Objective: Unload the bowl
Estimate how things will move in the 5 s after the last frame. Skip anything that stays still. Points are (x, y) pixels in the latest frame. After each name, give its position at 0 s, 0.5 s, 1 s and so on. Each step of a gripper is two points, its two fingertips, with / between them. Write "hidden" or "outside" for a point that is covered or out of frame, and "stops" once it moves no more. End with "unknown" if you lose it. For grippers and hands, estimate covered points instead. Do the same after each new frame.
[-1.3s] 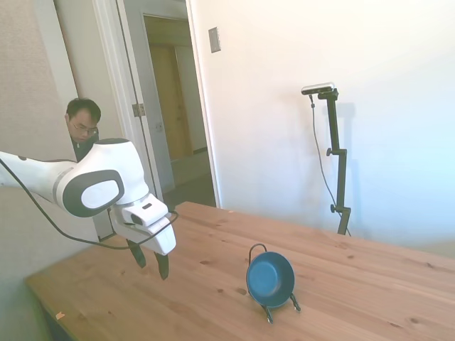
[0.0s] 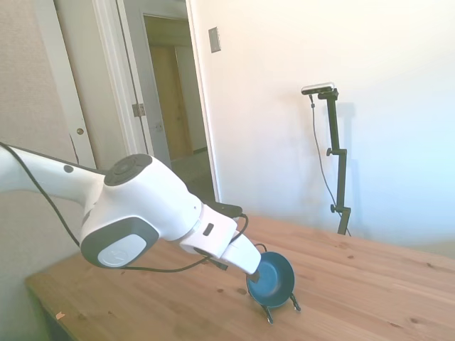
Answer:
blue bowl: (270, 279) (270, 279) (270, 279) (270, 279) (270, 279) (267, 274) (264, 264) (222, 256) (195, 278) (197, 294) (198, 296)
gripper: (254, 278)/(225, 266) (266, 275)/(238, 267) (264, 279)/(235, 271) (261, 279)/(236, 271) (255, 277)/(241, 273) (248, 277)/(247, 277) (242, 264)/(242, 264) (198, 243)/(198, 243) (174, 279)/(174, 279) (177, 290)/(177, 290) (185, 290)/(185, 290)

